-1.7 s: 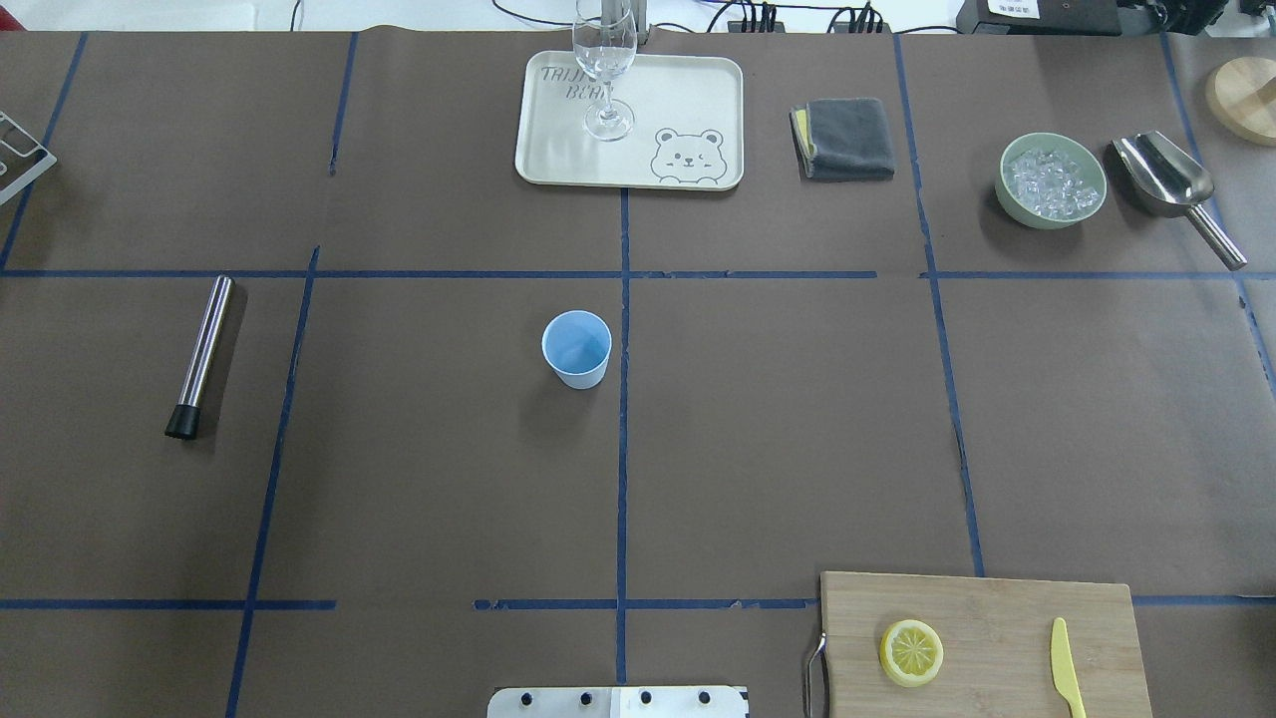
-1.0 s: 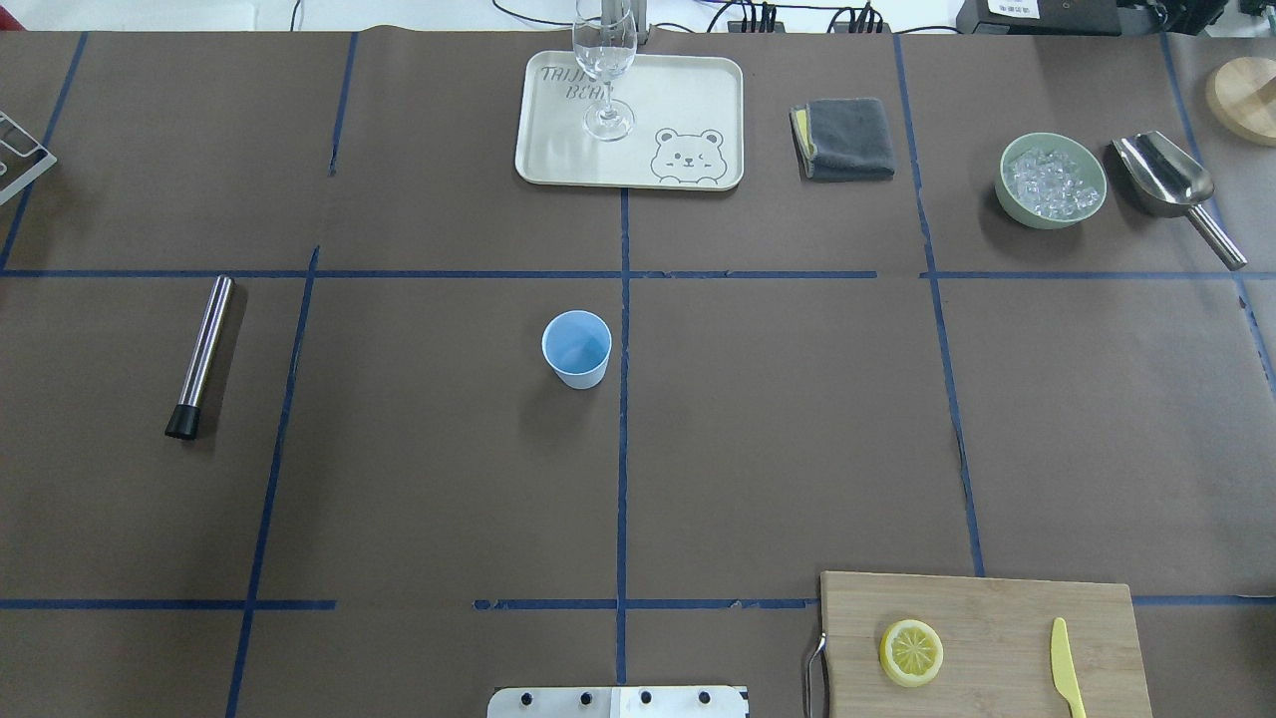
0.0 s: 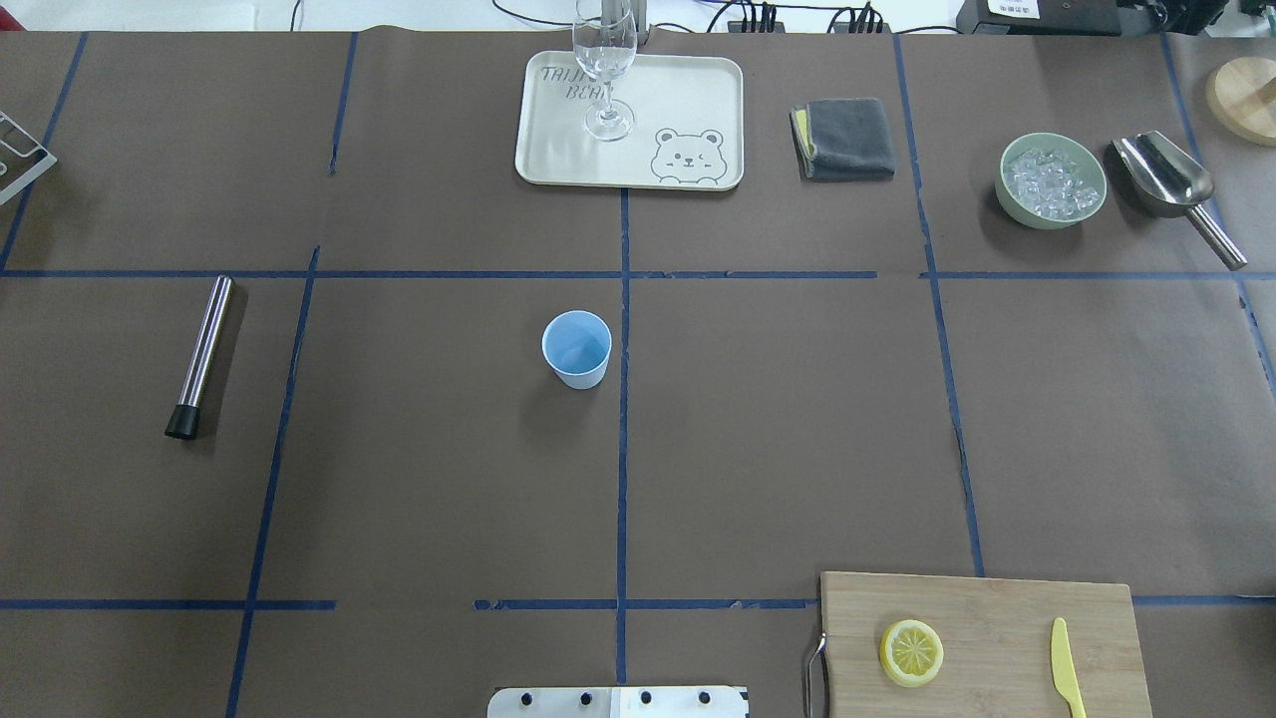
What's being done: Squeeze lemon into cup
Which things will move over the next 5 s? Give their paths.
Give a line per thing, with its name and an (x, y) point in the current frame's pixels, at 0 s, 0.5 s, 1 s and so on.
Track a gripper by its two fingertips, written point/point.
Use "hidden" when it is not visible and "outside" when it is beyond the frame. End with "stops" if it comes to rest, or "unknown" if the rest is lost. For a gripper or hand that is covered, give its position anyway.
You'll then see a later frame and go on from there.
robot's right gripper: outside outside (1244, 339)/outside (1122, 408)/(1207, 403) (1005, 494)/(1094, 497) (921, 587)/(1008, 592) (873, 619)/(956, 621) (871, 642)/(954, 642) (872, 650)/(954, 649) (865, 655)/(944, 652) (870, 652)/(938, 651)

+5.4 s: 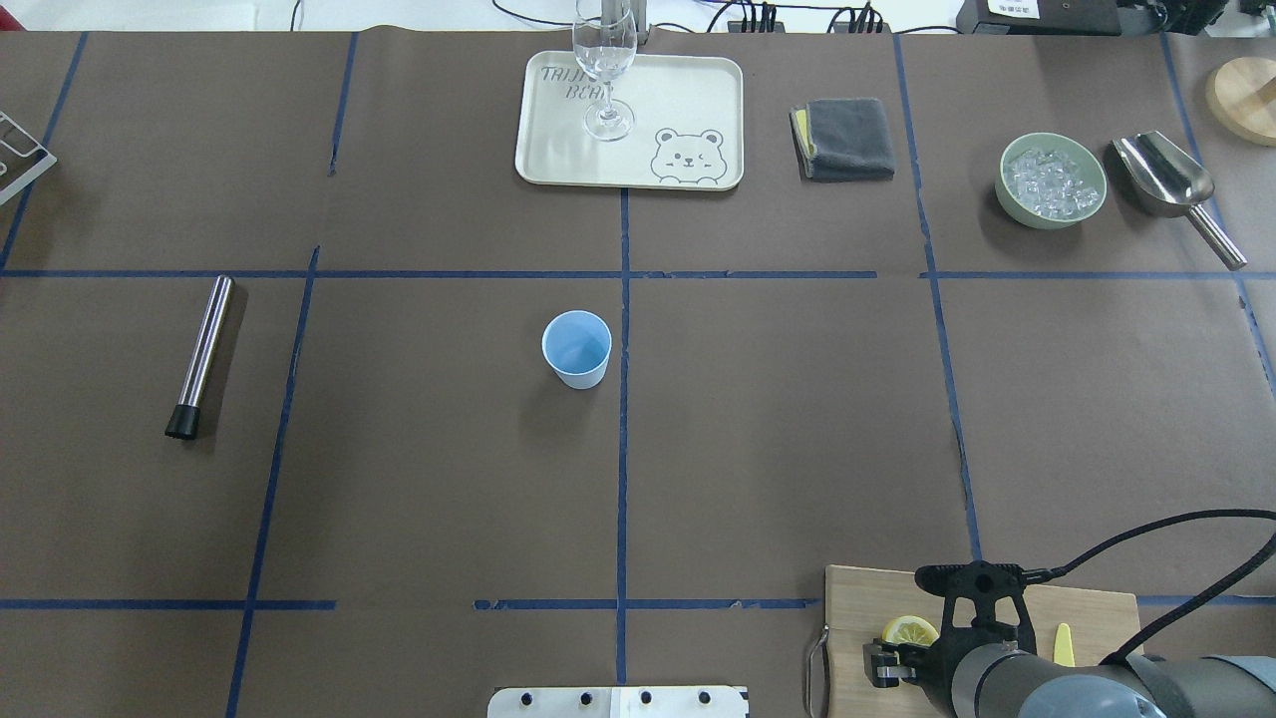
yellow lemon slice: (911, 644) (908, 636) (898, 617) (876, 583) (815, 533) (713, 440) (615, 343) (566, 311) (565, 319) (569, 335) (576, 350)
robot's right gripper: (875, 648)/(931, 647) (874, 642)/(928, 641) (881, 623)/(914, 623) (883, 591)/(912, 594) (802, 534)/(832, 537) (695, 430)/(721, 433) (597, 325)/(622, 329) (549, 294)/(572, 297) (553, 308)/(575, 311) (547, 319)/(588, 324) (525, 318)/(605, 327)

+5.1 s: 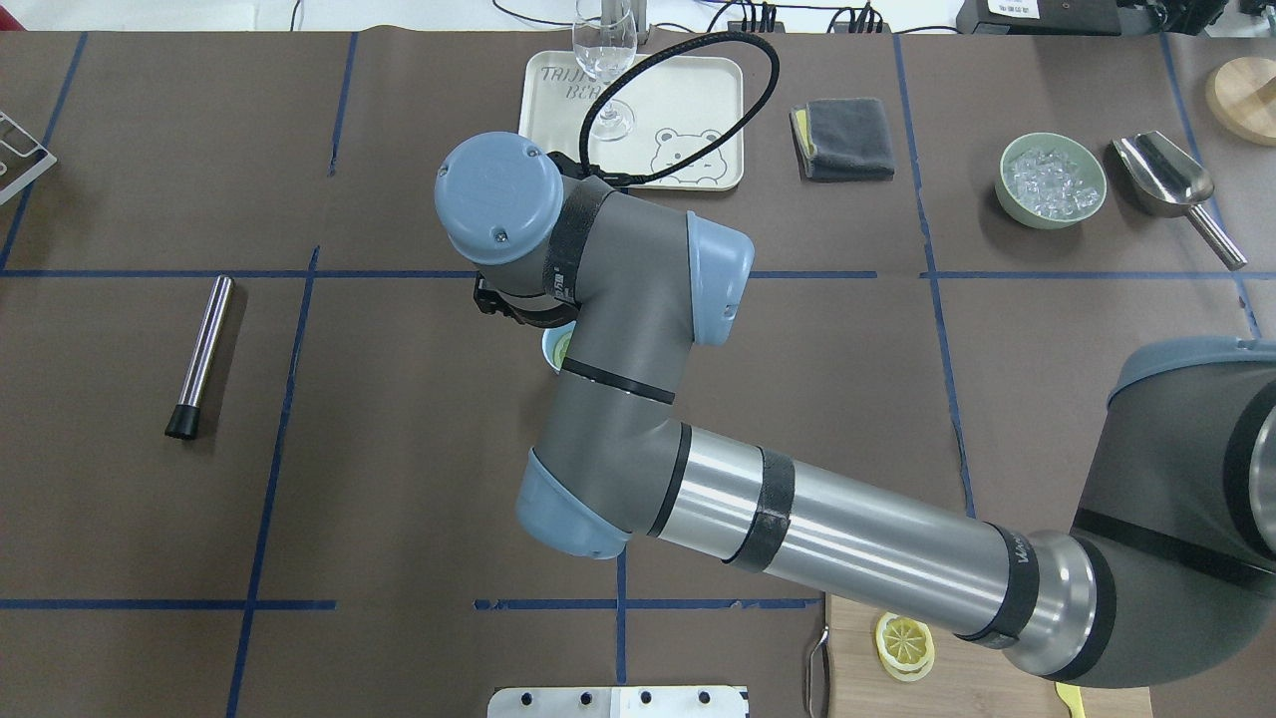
robot's left gripper: outside outside outside outside outside outside/(30, 190) (94, 229)/(151, 243) (173, 287)/(220, 296) (194, 305)/(238, 314) (199, 309)/(241, 318) (215, 311)/(241, 317)
robot's right gripper: (525, 315)/(606, 324) (607, 255)/(690, 254) (838, 174)/(916, 156) (1142, 174)/(1213, 147) outside outside outside outside outside stops

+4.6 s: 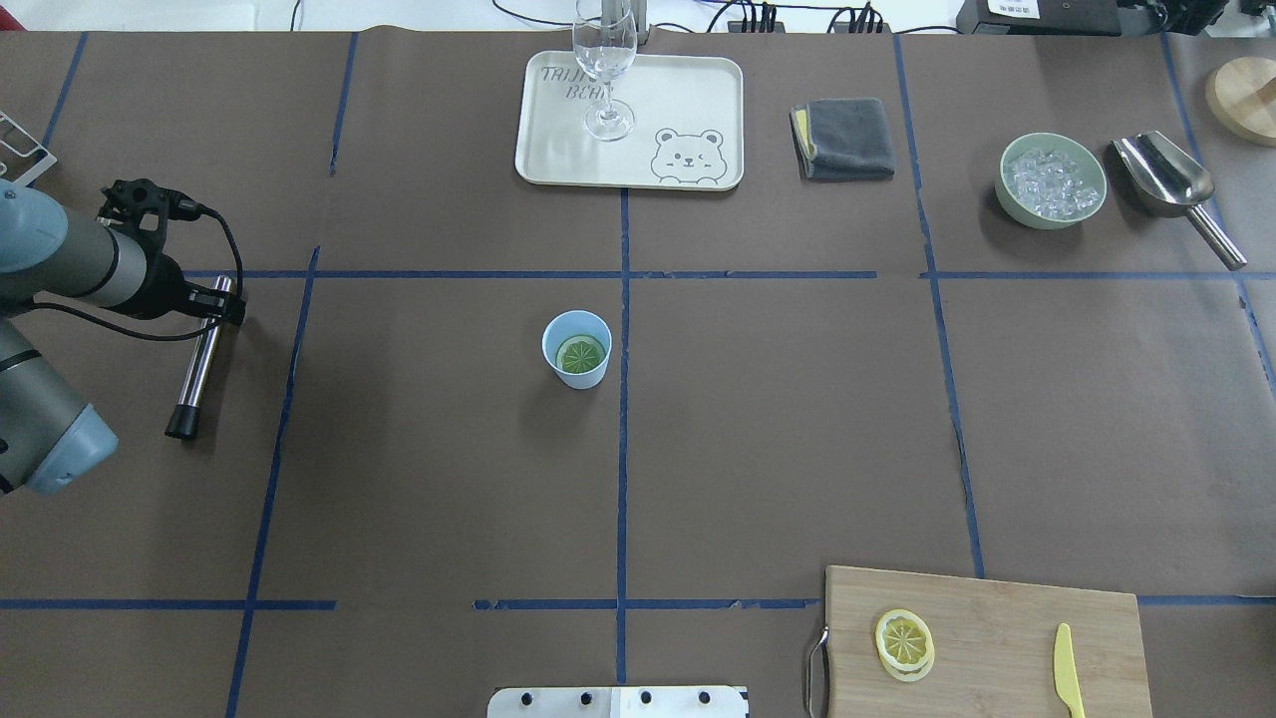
steel muddler with black tip: (199, 359) (202, 355) (219, 338) (278, 267) (362, 197) (473, 196) (560, 236) (607, 297) (600, 281) (595, 240) (595, 258)
robot's left gripper: (200, 309)/(242, 318) (219, 311)/(239, 316) (236, 295)/(256, 300) (310, 211)/(329, 221) (384, 135)/(403, 150) (493, 134)/(509, 153) (598, 181)/(610, 204) (628, 252)/(640, 275) (624, 241)/(637, 264) (615, 189)/(629, 212) (612, 212)/(626, 234)

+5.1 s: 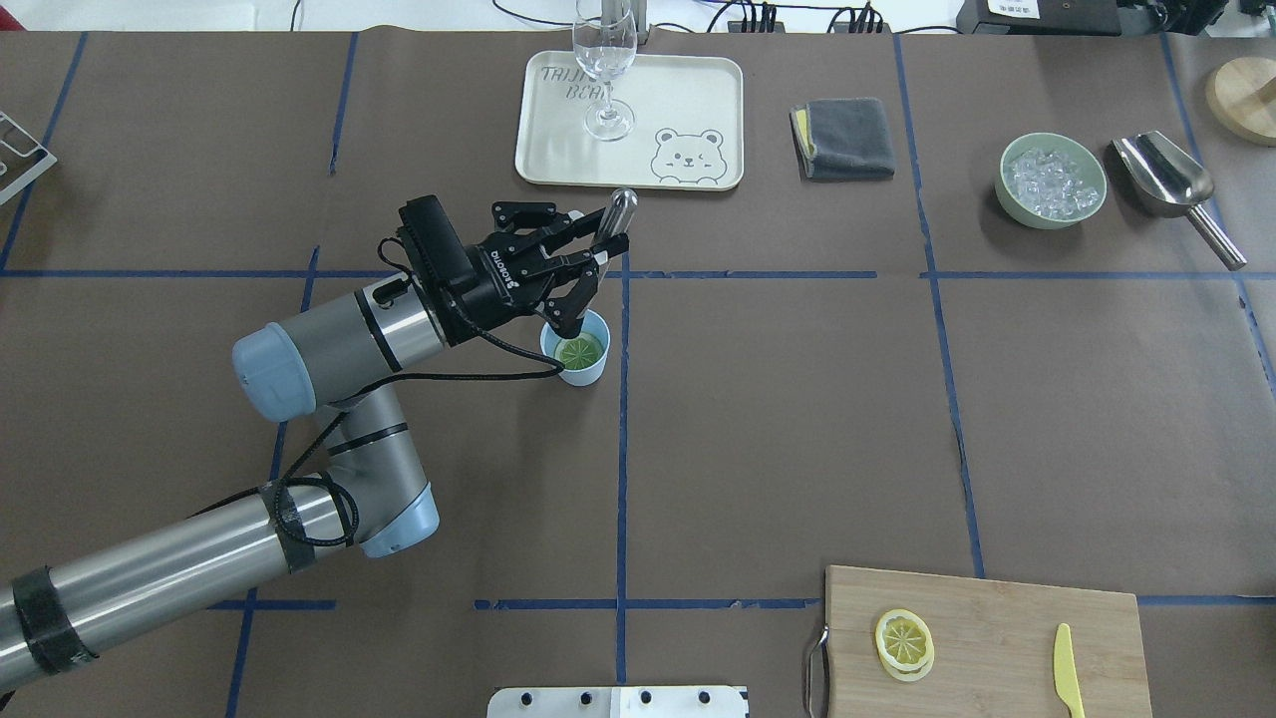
steel muddler with black tip: (596, 263) (602, 299) (601, 293) (600, 275) (597, 271) (595, 292) (590, 250) (585, 186) (482, 197) (355, 227) (232, 258)
robot's left gripper: (615, 218)/(629, 239) (623, 257)/(637, 277) (619, 268)/(634, 288) (615, 225)/(631, 245) (612, 220)/(628, 239) (608, 252)/(624, 270) (614, 226)/(630, 244) (608, 133)/(624, 154) (544, 91)/(561, 111) (397, 122)/(415, 138) (267, 206)/(288, 216)

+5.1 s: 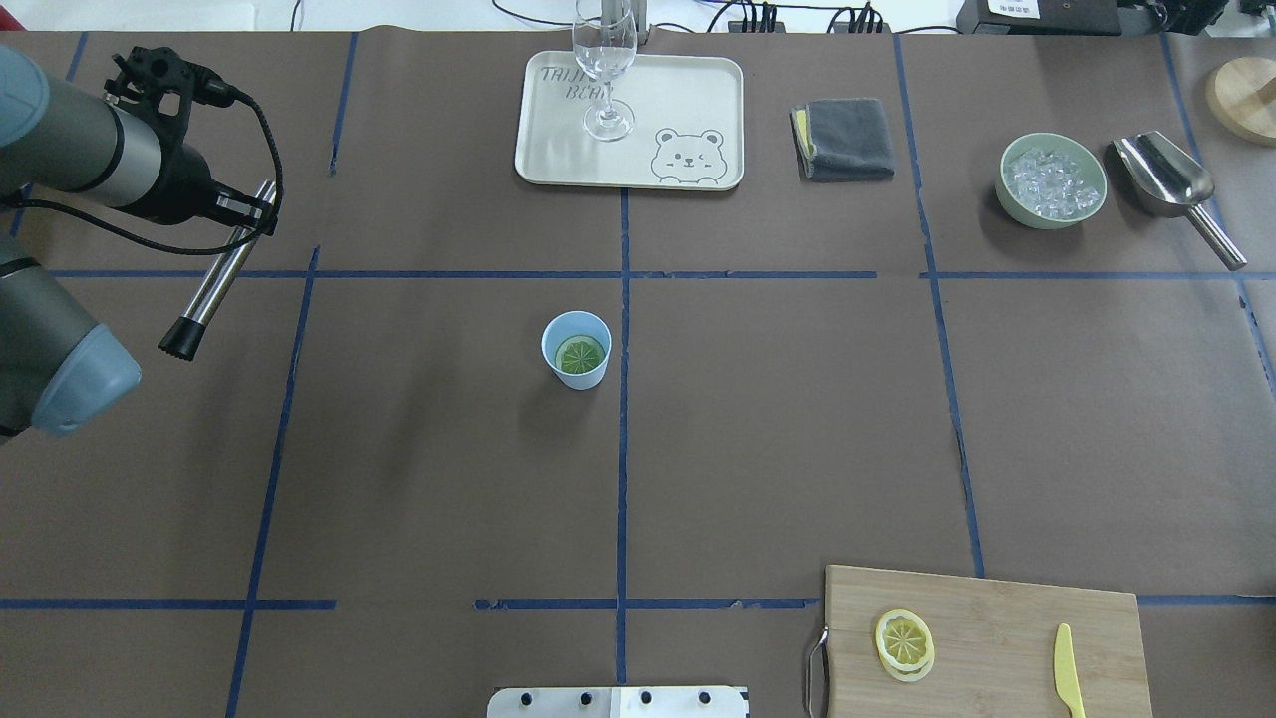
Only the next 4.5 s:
steel muddler with black tip: (221, 271) (237, 313) (231, 346) (199, 364) stops
robot's left gripper: (253, 219)/(275, 226) (255, 272)/(278, 272) (236, 302)/(258, 303) (213, 318)/(235, 320) (213, 319)/(236, 321) (168, 295)/(237, 312) outside/(74, 231) outside outside outside

